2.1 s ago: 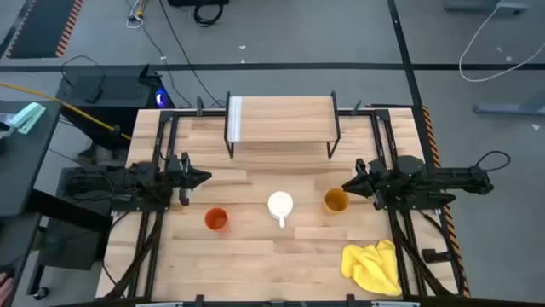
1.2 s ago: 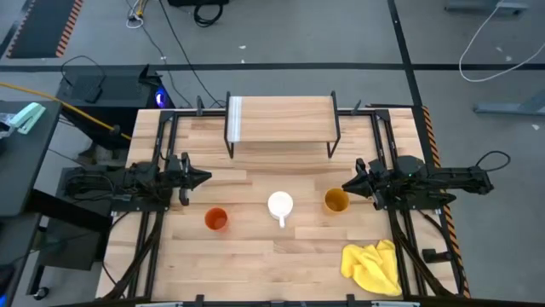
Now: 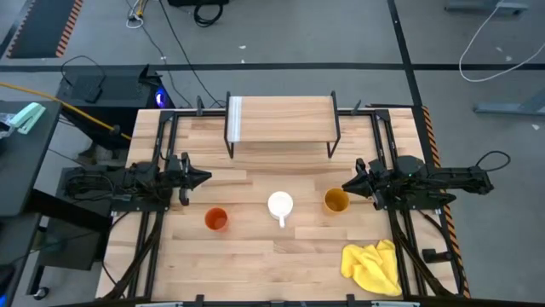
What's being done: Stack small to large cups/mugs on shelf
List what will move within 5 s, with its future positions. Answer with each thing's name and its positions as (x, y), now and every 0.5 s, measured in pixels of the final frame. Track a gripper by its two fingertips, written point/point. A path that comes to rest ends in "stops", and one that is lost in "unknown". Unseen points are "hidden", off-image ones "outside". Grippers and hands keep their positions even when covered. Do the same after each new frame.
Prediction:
robot's left gripper: (212, 174)/(212, 175) (212, 173)/(212, 174) (212, 175)/(212, 176) (212, 177)/(212, 179) (212, 179)/(212, 180) (212, 179)/(212, 180) (215, 174)/(215, 177) (234, 171)/(235, 175) (256, 176)/(257, 178) (269, 180)/(270, 184) (273, 188)/(274, 193)
robot's right gripper: (343, 189)/(342, 187) (343, 189)/(342, 186) (346, 183)/(345, 181) (351, 159)/(350, 157) (306, 167)/(307, 165) (298, 181)/(300, 179) (302, 170)/(303, 168) (305, 171)/(307, 169) (317, 175)/(318, 173) (335, 176)/(337, 174) (338, 176)/(340, 173)

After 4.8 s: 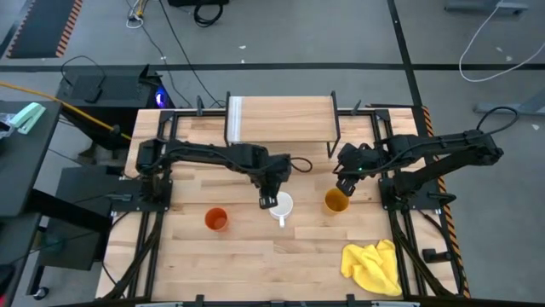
white mug: (280, 206) (280, 206) (280, 206) (280, 206) (277, 203) (277, 201) (275, 199) (274, 199) (273, 199) (270, 177) (263, 147)
robot's left gripper: (273, 187)/(274, 192) (274, 185)/(274, 190) (272, 187)/(273, 192) (279, 190)/(280, 196) (273, 185)/(274, 192) (272, 182)/(274, 189) (271, 184)/(272, 191) (272, 184)/(272, 186) (272, 185)/(272, 185) (269, 171)/(269, 171) (256, 129)/(256, 129)

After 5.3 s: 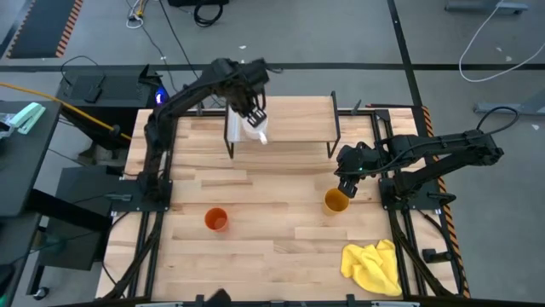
robot's left gripper: (247, 113)/(248, 113) (240, 104)/(240, 104) (241, 106)/(241, 106) (240, 107)/(241, 107) (239, 105)/(243, 109) (233, 105)/(238, 110) (238, 145)/(241, 150) (207, 179)/(210, 183) (200, 195)/(204, 198) (208, 205)/(211, 209) (209, 206)/(213, 210)

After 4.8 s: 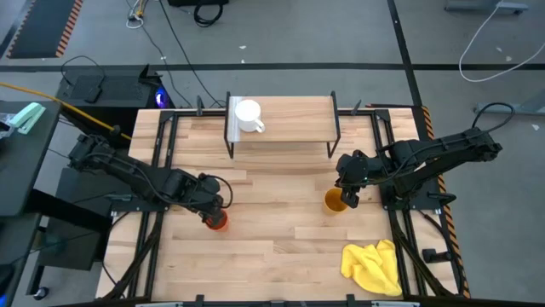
red-orange plastic cup: (216, 220) (217, 220) (217, 220) (220, 219) (229, 206) (242, 184) (260, 160) (271, 138) (277, 120) (284, 116) (277, 117)
robot's left gripper: (208, 206)/(212, 210) (209, 208)/(213, 212) (209, 208)/(213, 212) (213, 211)/(214, 212) (215, 210)/(215, 210) (233, 180)/(233, 180) (247, 149)/(247, 149) (268, 128)/(268, 128) (267, 110)/(267, 111) (275, 111)/(275, 111) (269, 111)/(269, 111)
robot's right gripper: (336, 186)/(336, 184) (334, 186)/(335, 183) (334, 186)/(335, 184) (334, 186)/(335, 183) (334, 186)/(335, 183) (334, 183)/(334, 180) (340, 180)/(341, 177) (344, 173)/(345, 171) (342, 178)/(343, 175) (335, 166)/(337, 163) (335, 166)/(336, 164)

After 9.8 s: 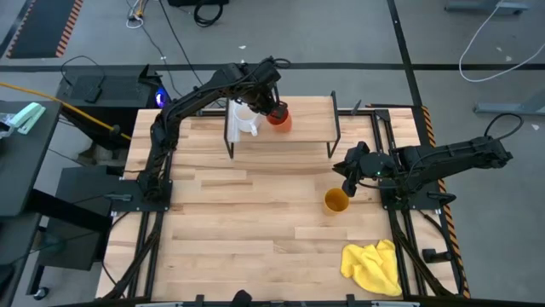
robot's left gripper: (270, 113)/(271, 113) (272, 112)/(273, 112) (274, 111)/(275, 112) (273, 111)/(275, 112) (273, 111)/(276, 112) (272, 109)/(275, 110) (265, 108)/(268, 109) (255, 140)/(258, 144) (255, 174)/(256, 177) (242, 187)/(243, 189) (247, 191)/(248, 193)
robot's right gripper: (333, 169)/(334, 167) (333, 169)/(334, 167) (333, 169)/(334, 167) (333, 169)/(334, 167) (333, 169)/(334, 167) (333, 169)/(334, 167) (332, 169)/(334, 166) (338, 163)/(339, 161) (347, 162)/(349, 160) (347, 165)/(349, 163) (350, 179)/(351, 177)

